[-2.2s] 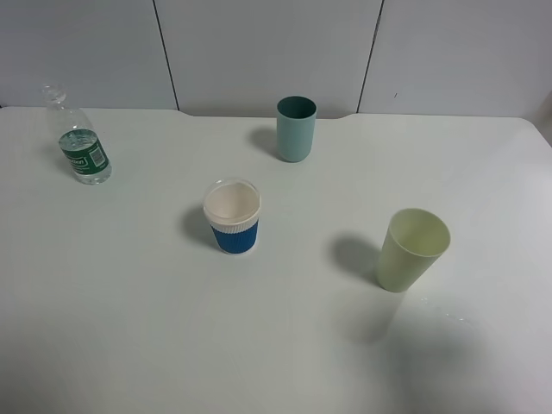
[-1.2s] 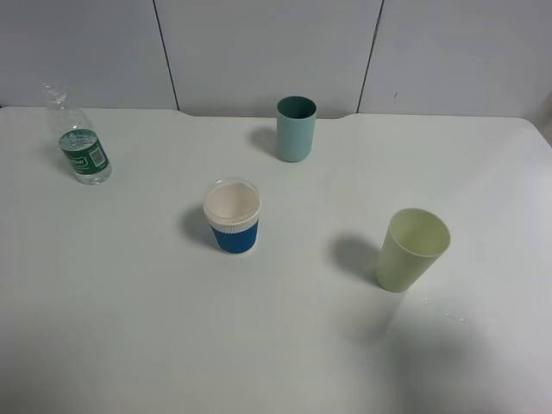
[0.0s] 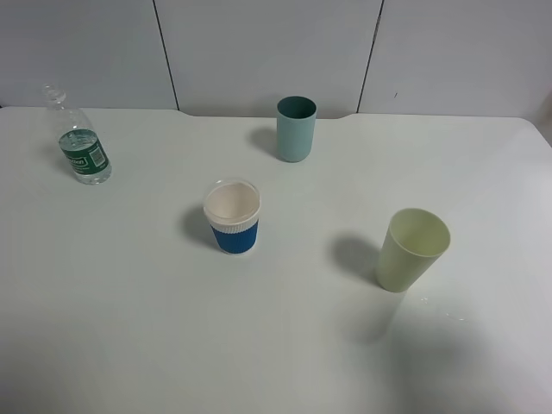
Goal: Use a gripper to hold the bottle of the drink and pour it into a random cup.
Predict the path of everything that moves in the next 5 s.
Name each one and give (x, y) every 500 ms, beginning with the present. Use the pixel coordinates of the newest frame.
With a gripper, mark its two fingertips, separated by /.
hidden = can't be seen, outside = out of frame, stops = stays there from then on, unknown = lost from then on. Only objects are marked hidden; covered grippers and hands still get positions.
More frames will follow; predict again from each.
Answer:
gripper: outside outside outside outside outside outside (59, 202)/(34, 170) (71, 203)/(52, 175) (87, 191)/(71, 169) (114, 180)/(98, 166) (119, 170)/(103, 156)

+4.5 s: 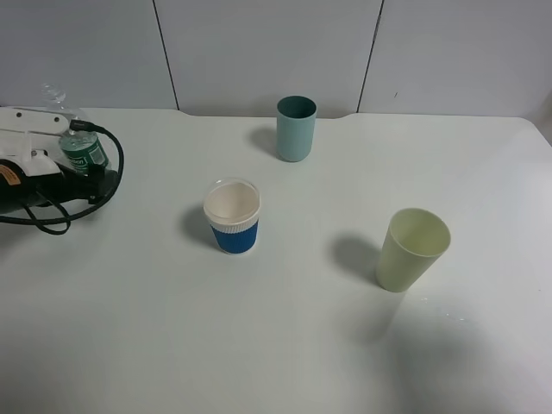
clear plastic bottle with green label: (80, 143) (79, 142) (80, 142) (82, 141) (86, 141) (90, 141) (84, 133) (86, 114) (101, 99) (136, 111) (151, 131)
gripper: (116, 179)/(99, 166) (119, 169)/(102, 156) (115, 155)/(100, 141) (119, 148)/(103, 134) (120, 154)/(106, 138) (119, 161)/(108, 143) (114, 155)/(104, 135) (118, 143)/(106, 121) (132, 139)/(115, 110) (159, 143)/(130, 110) (163, 161)/(130, 127)

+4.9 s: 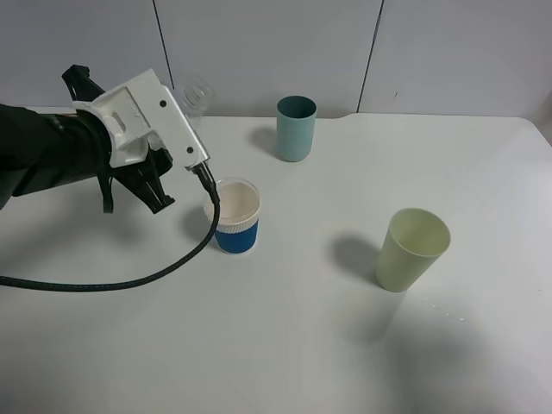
clear plastic bottle with green label: (155, 131) (136, 130) (127, 133) (139, 144) (148, 154) (142, 163) (141, 163) (146, 154) (155, 142) (155, 138) (153, 135)
gripper: (167, 162)/(135, 128) (147, 159)/(114, 124) (136, 160)/(105, 123) (143, 173)/(120, 124) (148, 184)/(132, 125) (141, 191)/(127, 133) (138, 190)/(126, 132) (141, 181)/(135, 122) (147, 169)/(146, 111) (143, 162)/(149, 106) (140, 159)/(149, 104)

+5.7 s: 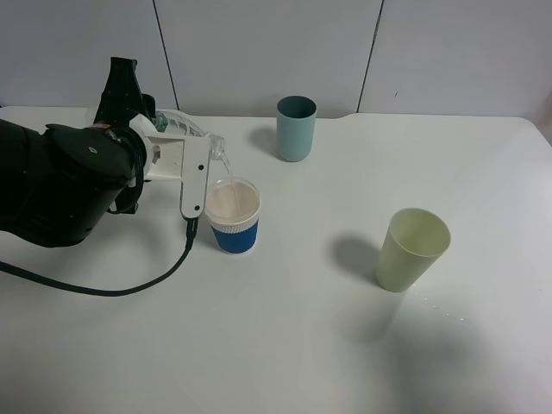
clear plastic bottle with green label: (151, 131) (151, 131) (150, 130) (150, 130) (148, 129) (148, 129) (147, 129) (147, 129) (144, 126) stops
gripper: (136, 154)/(149, 101) (136, 154)/(149, 100) (135, 154)/(148, 100) (135, 154)/(150, 100) (133, 153)/(148, 99) (132, 152)/(149, 99) (131, 152)/(150, 99) (130, 151)/(149, 99) (126, 148)/(146, 96) stops

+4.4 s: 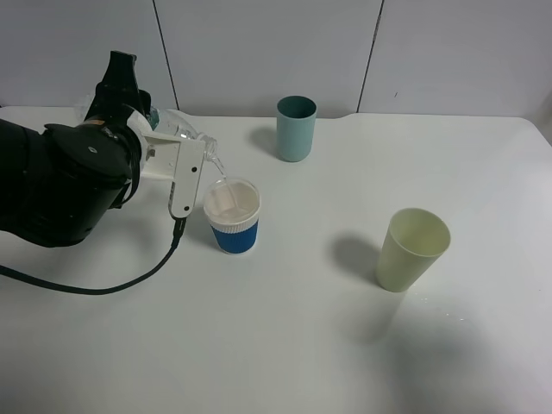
clear plastic bottle with green label: (142, 125) (141, 128) (139, 127) (137, 127) (136, 124) (136, 121) (136, 118) (136, 115) (137, 113) stops
gripper: (125, 148)/(146, 96) (123, 150)/(144, 98) (121, 149)/(143, 98) (118, 148)/(142, 98) (116, 145)/(143, 96) (115, 141)/(143, 93) (115, 138)/(144, 90) (115, 135)/(145, 88) (115, 133)/(145, 87) stops

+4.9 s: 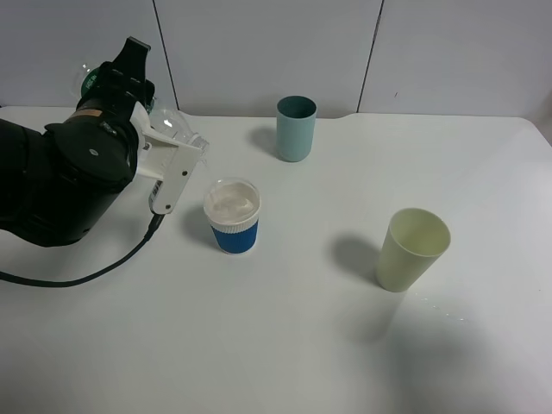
clear plastic bottle with green label: (138, 110) (138, 109) (138, 105) (138, 102) (140, 104) (161, 128) (175, 120) (168, 111) (151, 105) (134, 99) (141, 114)
gripper: (116, 129)/(150, 86) (116, 129)/(151, 86) (116, 125)/(153, 84) (116, 122)/(154, 83) (118, 124)/(156, 85) (142, 149)/(162, 100) (181, 146)/(159, 103) (184, 139)/(153, 103) (171, 132)/(147, 103) (158, 126)/(140, 103) (166, 142)/(152, 121)

